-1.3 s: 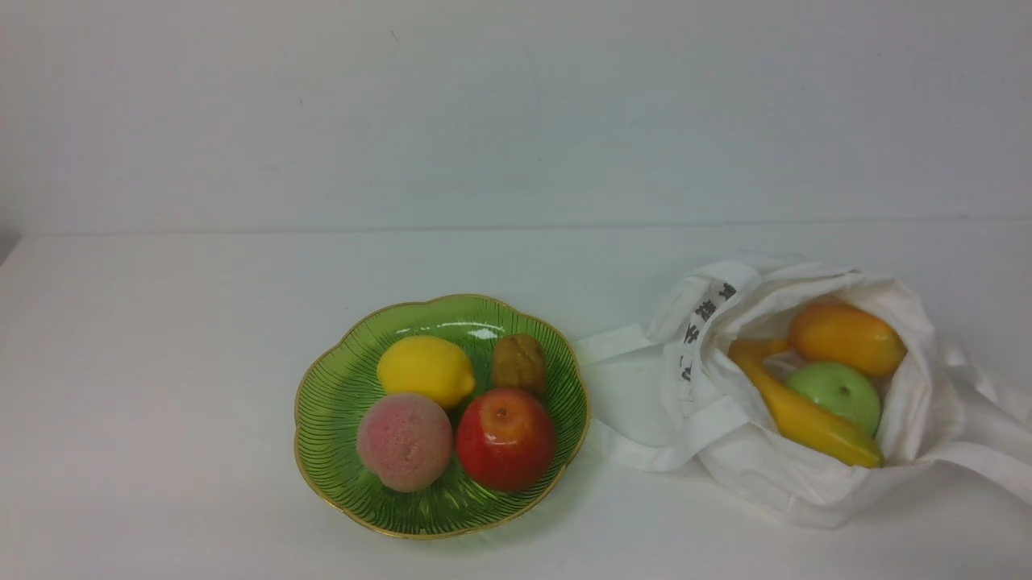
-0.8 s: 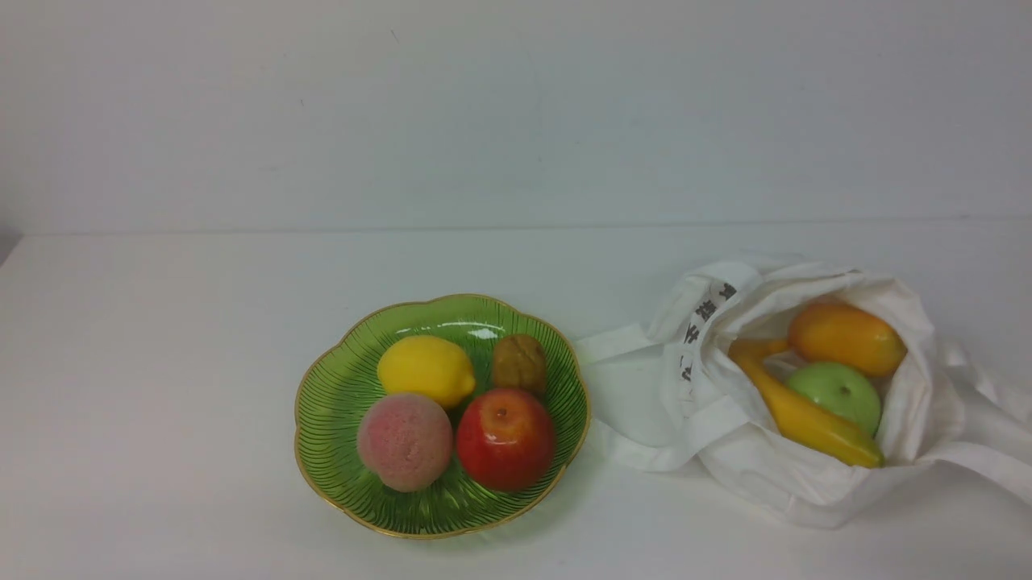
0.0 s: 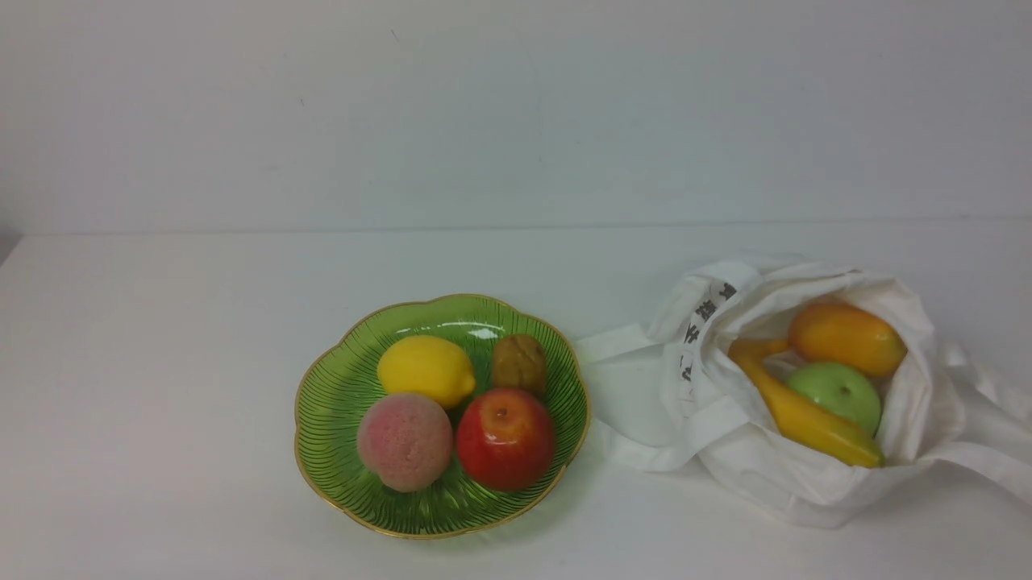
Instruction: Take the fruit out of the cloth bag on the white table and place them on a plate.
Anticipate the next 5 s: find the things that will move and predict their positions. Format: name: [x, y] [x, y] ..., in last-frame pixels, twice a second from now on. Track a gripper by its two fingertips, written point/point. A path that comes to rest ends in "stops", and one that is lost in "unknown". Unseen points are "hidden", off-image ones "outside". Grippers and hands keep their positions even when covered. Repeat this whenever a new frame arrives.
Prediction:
yellow banana: [798, 409] [798, 409] [798, 409] [798, 409] [804, 399] [814, 382] [744, 375] [674, 369] [400, 348] [364, 424] [387, 456]
orange mango: [847, 340] [847, 340] [847, 340] [847, 340] [860, 339] [882, 337] hidden hidden [874, 342] stops
white cloth bag: [811, 390] [811, 390] [811, 390] [811, 390] [819, 389] [832, 387] [829, 386] stops
pink peach: [405, 441] [405, 441] [405, 441] [405, 441] [405, 441] [405, 441] [405, 441] [405, 441] [405, 441] [410, 432] [415, 417]
yellow lemon: [426, 372] [426, 372] [426, 372] [426, 372] [426, 372] [426, 372] [426, 372] [426, 372] [426, 372] [427, 364] [430, 349]
robot's right gripper: outside outside [981, 396]/[981, 396] [830, 408]/[871, 397] [808, 440]/[867, 423] [833, 417]/[865, 408] [859, 418]/[892, 409] [716, 408]/[743, 399] [441, 386]/[468, 365] [403, 462]/[425, 439] [400, 479]/[445, 427]

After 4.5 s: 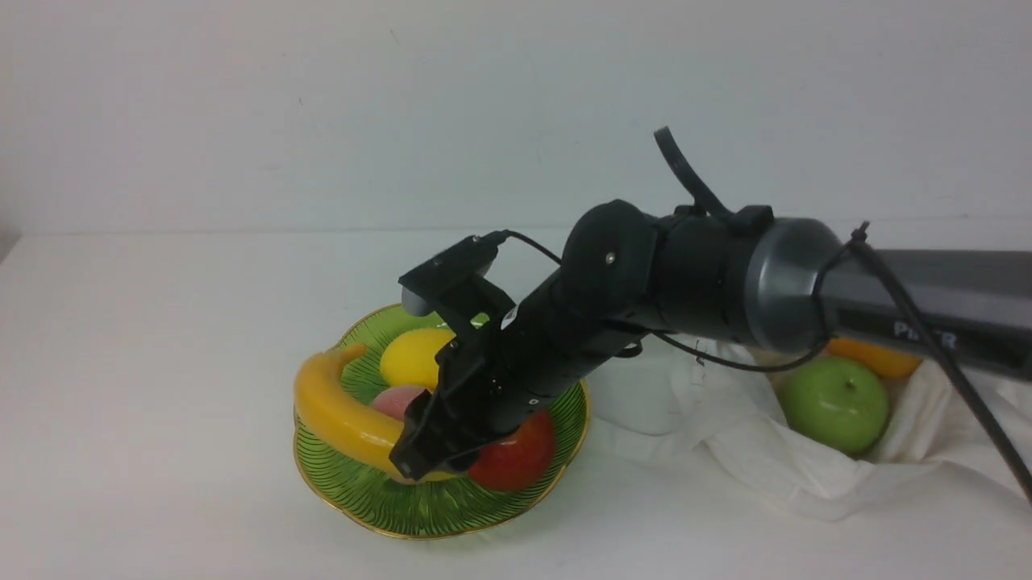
yellow banana: [364, 424] [387, 456] stops
robot's right gripper: [403, 462]/[425, 439] [400, 479]/[445, 427] [635, 243]/[638, 241] [1013, 265]/[1013, 265] outside outside outside outside outside stops

